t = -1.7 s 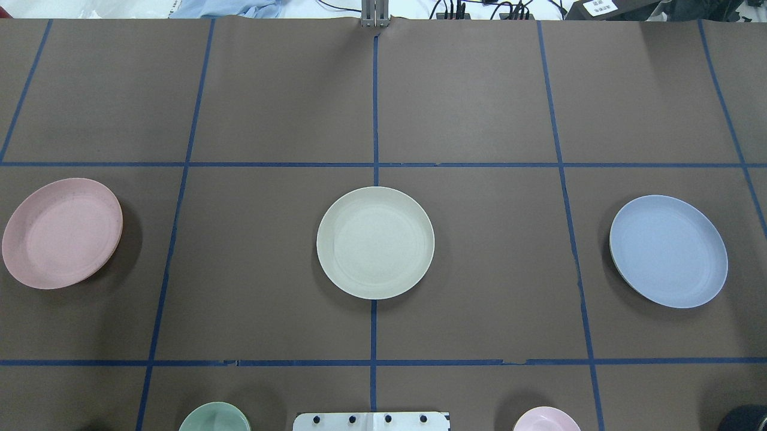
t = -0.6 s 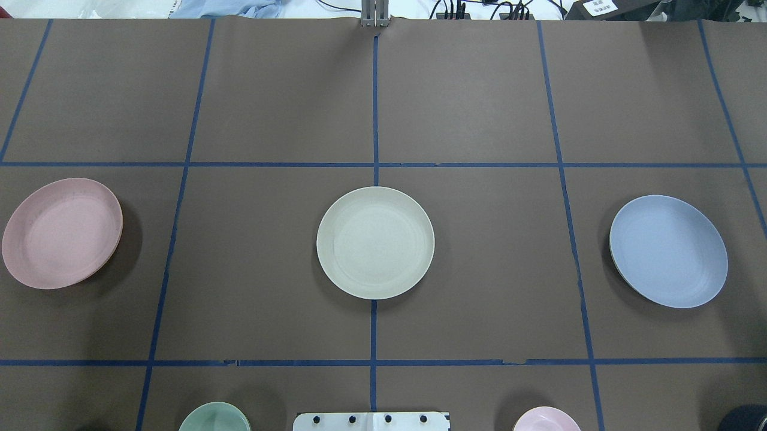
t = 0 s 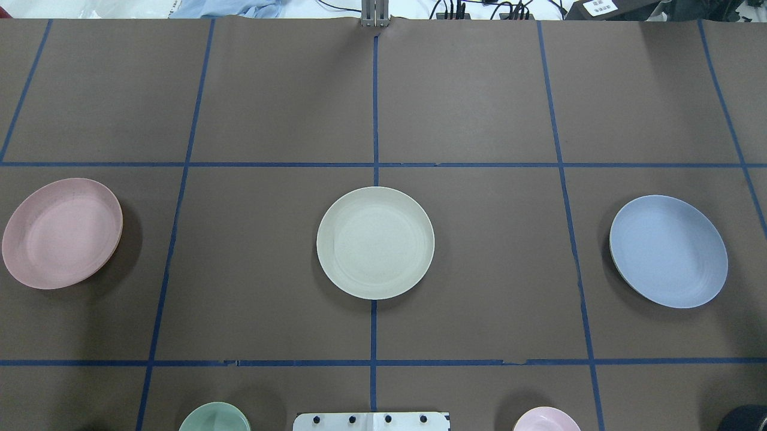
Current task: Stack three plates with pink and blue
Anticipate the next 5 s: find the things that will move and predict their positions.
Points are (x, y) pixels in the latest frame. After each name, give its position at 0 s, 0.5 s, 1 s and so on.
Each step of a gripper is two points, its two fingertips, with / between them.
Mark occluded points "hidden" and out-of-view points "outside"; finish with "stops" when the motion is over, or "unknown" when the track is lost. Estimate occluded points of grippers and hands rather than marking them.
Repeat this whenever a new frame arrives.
pink plate: (62, 233) (62, 233) (62, 233) (62, 233) (63, 234) (65, 235) (79, 238) (112, 232) (220, 186) (336, 201) (363, 216)
robot's left gripper: outside outside outside outside/(1, 190) outside/(26, 214) (20, 214)/(38, 223) (36, 218)/(39, 220) (74, 190)/(76, 191) (160, 149)/(162, 150) (283, 184)/(285, 184) (318, 205)/(320, 205)

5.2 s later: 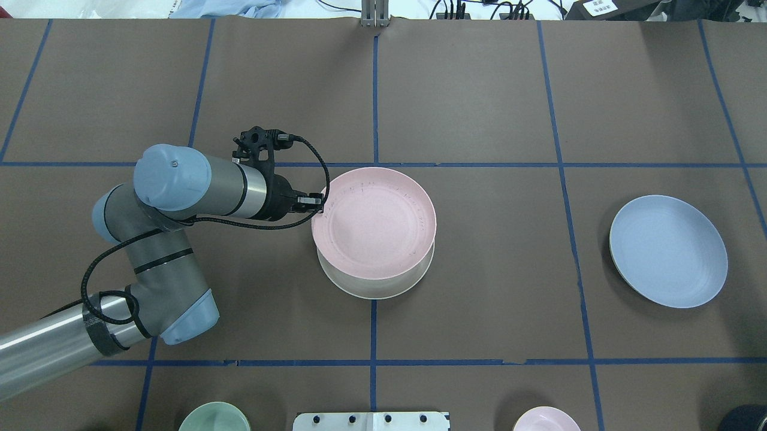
pink plate: (374, 223) (378, 241) stops
blue plate: (669, 251) (669, 251) (669, 251) (669, 251) (669, 251) (669, 251) (669, 251) (659, 252) (604, 229) (530, 185) (427, 188)
robot's left gripper: (321, 209)/(324, 210) (311, 210)/(332, 211) (252, 158)/(290, 170) (109, 61)/(145, 90) outside/(6, 59) outside outside outside outside outside outside
robot's right gripper: outside outside outside outside (743, 233)/outside (707, 251)/(742, 254) (712, 258)/(731, 259) (708, 252)/(710, 252) (662, 231)/(664, 231) (586, 191)/(587, 192) (486, 193)/(488, 194)

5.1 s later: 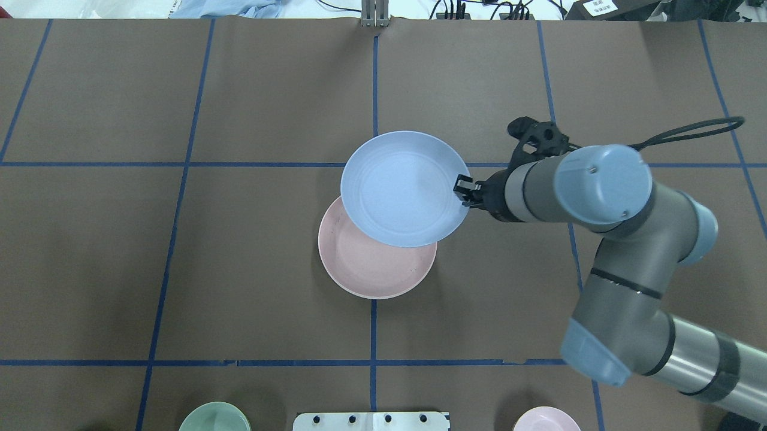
blue plate: (405, 189) (378, 225) (380, 239) stops
robot's right gripper: (468, 201)/(470, 202) (435, 235)/(437, 236) (427, 234)/(443, 239) (438, 191)/(484, 203) (532, 125)/(582, 128) (667, 96)/(714, 87) outside outside stops

